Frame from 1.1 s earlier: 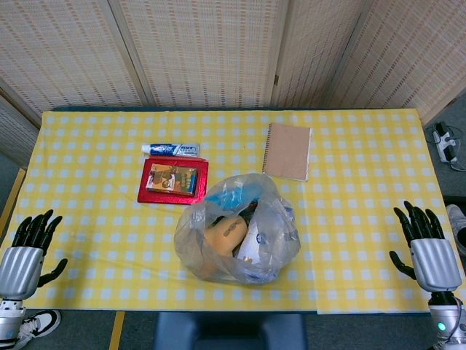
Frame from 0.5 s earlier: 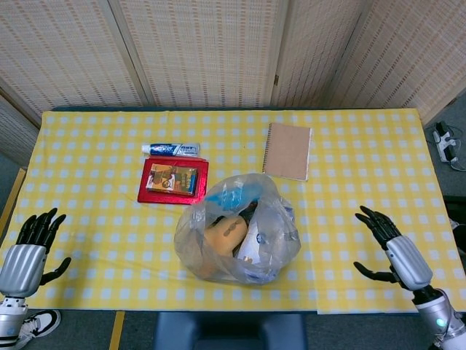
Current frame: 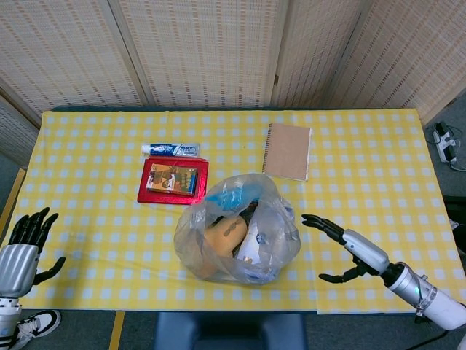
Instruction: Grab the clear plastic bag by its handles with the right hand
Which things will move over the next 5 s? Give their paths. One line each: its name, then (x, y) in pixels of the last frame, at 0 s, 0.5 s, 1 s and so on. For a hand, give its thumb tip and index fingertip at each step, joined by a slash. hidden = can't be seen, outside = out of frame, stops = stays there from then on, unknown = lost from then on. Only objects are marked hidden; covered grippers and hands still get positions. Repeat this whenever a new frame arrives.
left robot hand: (63, 257)/(58, 214) (61, 257)/(54, 214) (60, 257)/(52, 213) (58, 257)/(49, 214) (58, 257)/(48, 213) (54, 259)/(44, 214) (51, 260)/(39, 215) (47, 261)/(35, 216) (46, 261)/(32, 216) (42, 260)/(28, 215) (38, 259)/(21, 214)
right robot hand: (320, 276)/(303, 222) (306, 274)/(286, 220) (293, 274)/(272, 217) (284, 277)/(259, 226) (280, 279)/(252, 227) (272, 275)/(238, 227) (258, 275)/(224, 231) (243, 279)/(214, 236) (232, 280)/(205, 234) (221, 275)/(192, 230) (209, 275)/(180, 231)

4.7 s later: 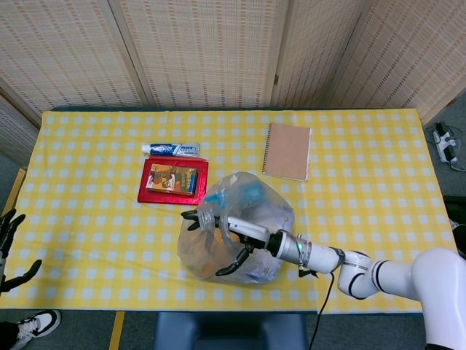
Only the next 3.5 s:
clear plastic bag with items: (235, 230) (235, 230) (233, 230) (230, 231) (230, 229) (233, 225) (233, 220) (229, 217)
left robot hand: (40, 260)/(25, 215) (36, 259)/(19, 214) (33, 259)/(14, 213) (32, 259)/(13, 213) (33, 259)/(15, 213) (35, 258)/(18, 213) (36, 258)/(18, 213) (38, 259)/(22, 213)
right robot hand: (216, 274)/(188, 229) (204, 276)/(174, 233) (194, 277)/(163, 236) (189, 276)/(155, 237) (196, 264)/(164, 230) (209, 240)/(192, 221) (217, 189)/(231, 206) (209, 179)/(228, 205)

